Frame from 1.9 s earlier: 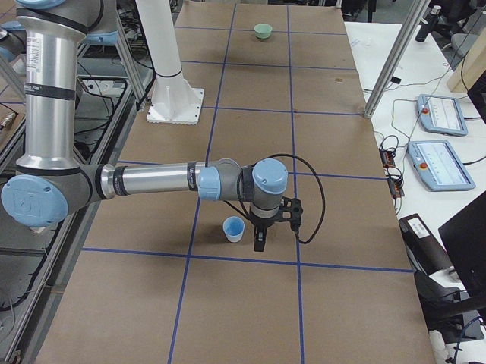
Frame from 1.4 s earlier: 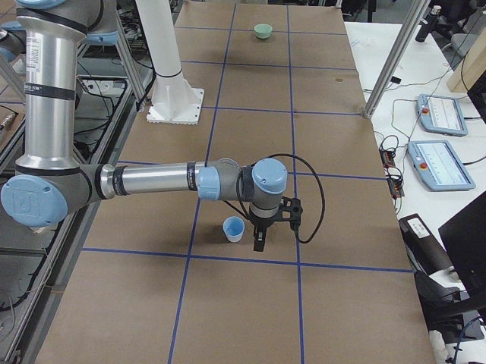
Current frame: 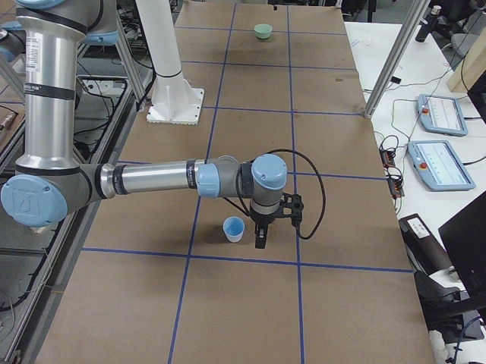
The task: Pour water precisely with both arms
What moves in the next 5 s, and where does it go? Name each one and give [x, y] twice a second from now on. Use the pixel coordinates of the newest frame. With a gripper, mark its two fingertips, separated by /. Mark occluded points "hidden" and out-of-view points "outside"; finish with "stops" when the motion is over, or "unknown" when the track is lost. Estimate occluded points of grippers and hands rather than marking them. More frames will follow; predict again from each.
light green bowl: [263, 31] [263, 31] [263, 31] [267, 31] [275, 31] [283, 31] [281, 57] [276, 76] [270, 94] [267, 105] hidden
robot's left gripper: [273, 8]/[274, 13] [267, 19]/[268, 24] [262, 24]/[262, 29] [261, 28]/[261, 30] [266, 30]/[266, 30] [281, 29]/[281, 29] [278, 52]/[278, 52] [268, 83]/[269, 83] [263, 98]/[263, 98] [263, 95]/[267, 99] [274, 76]/[282, 81]
robot's right gripper: [261, 219]/[259, 244] [260, 219]/[259, 244] [260, 219]/[259, 245] [260, 219]/[259, 245] [260, 219]/[259, 245] [260, 219]/[258, 245] [260, 219]/[259, 244] [260, 219]/[258, 245] [260, 219]/[259, 244] [263, 215]/[262, 240] [276, 199]/[277, 224]

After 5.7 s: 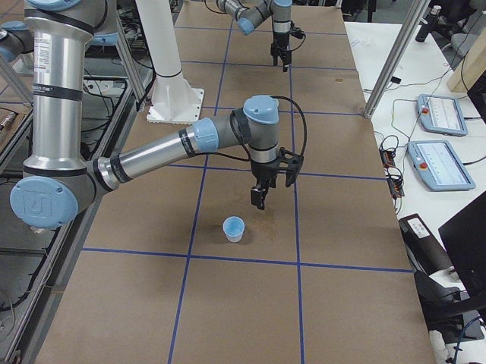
robot's right gripper: [272, 188]/[262, 209] [253, 196]/[235, 210] [246, 198]/[226, 207] [240, 195]/[218, 201] [239, 194]/[217, 198] [242, 204]/[221, 207] [240, 212]/[218, 215] [238, 216]/[216, 218] [238, 221]/[216, 224] [241, 228]/[220, 231] [246, 231]/[224, 235]

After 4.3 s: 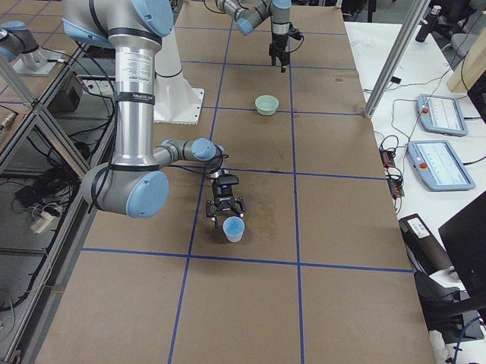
light blue cup: [234, 229] [234, 229] [234, 229] [236, 229] [243, 225] [271, 208] [300, 190] [308, 164] [304, 133] [298, 104] [280, 94]
robot's left gripper: [274, 68]/[283, 74] [274, 68]/[283, 75] [274, 69]/[283, 75] [274, 68]/[283, 75] [274, 68]/[283, 74] [275, 67]/[283, 73] [280, 55]/[286, 62] [284, 45]/[289, 52] [285, 41]/[290, 49] [288, 37]/[292, 44] [290, 29]/[293, 37]
robot's right gripper: [240, 226]/[218, 229] [245, 230]/[223, 234] [246, 234]/[224, 238] [246, 236]/[226, 239] [250, 235]/[233, 238] [276, 225]/[261, 229] [308, 199]/[299, 208] [322, 159]/[318, 171] [314, 125]/[315, 137] [293, 105]/[301, 114] [275, 93]/[283, 102]

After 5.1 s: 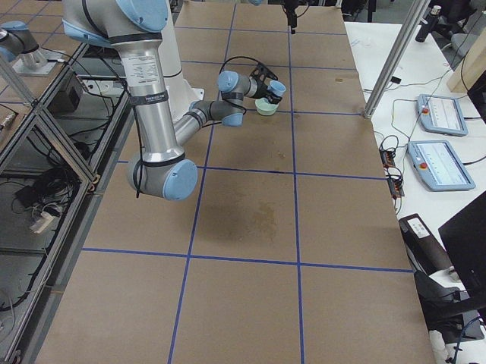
light blue cup: [275, 91] [266, 92] [258, 93] [256, 95] [253, 101] [252, 102] [252, 102] [251, 102] [251, 102] [257, 99] [263, 95]
robot's right gripper: [272, 91]/[281, 100] [258, 91]/[268, 99] [255, 94]/[264, 101] [253, 96]/[262, 102] [249, 103]/[259, 108] [249, 103]/[258, 109] [249, 103]/[259, 108] [249, 103]/[259, 108] [248, 104]/[258, 108] [250, 102]/[260, 107] [253, 98]/[262, 103]

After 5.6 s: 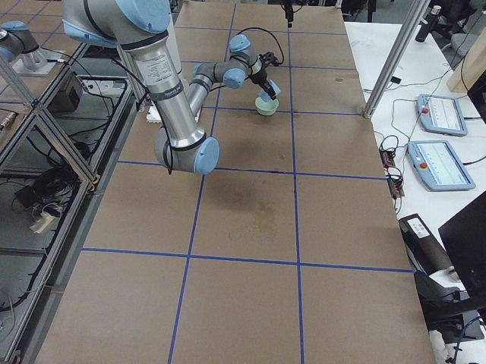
light blue cup: [270, 91] [287, 103] [297, 119] [287, 143] [272, 169] [257, 188] [243, 190] [229, 192] [219, 195] [211, 199] [205, 203]
robot's left gripper: [287, 21]/[289, 29] [285, 18]/[287, 26] [283, 15]/[285, 23] stops
robot's right gripper: [267, 93]/[274, 100] [287, 103]/[289, 111] [302, 119]/[299, 130] [304, 165]/[295, 176] [288, 202]/[273, 211] [266, 190]/[248, 194] [251, 190]/[233, 192] [240, 199]/[221, 200] [226, 208]/[208, 209] [215, 210]/[197, 209] [214, 211]/[196, 211]

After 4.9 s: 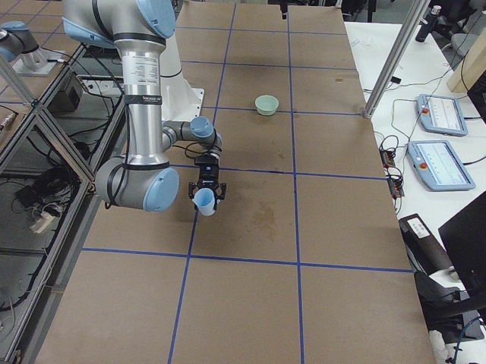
light blue cup: [205, 202] [206, 206] [207, 209] [207, 210] [207, 212] [207, 214] stops
robot's right gripper: [214, 211]/[196, 210] [215, 215]/[197, 214] [215, 219]/[198, 218] [215, 220]/[198, 218] [216, 223]/[199, 222] [217, 224]/[198, 223] [219, 223]/[196, 222] [217, 223]/[194, 222] [215, 218]/[191, 217] [214, 208]/[189, 206] [228, 203]/[202, 201]

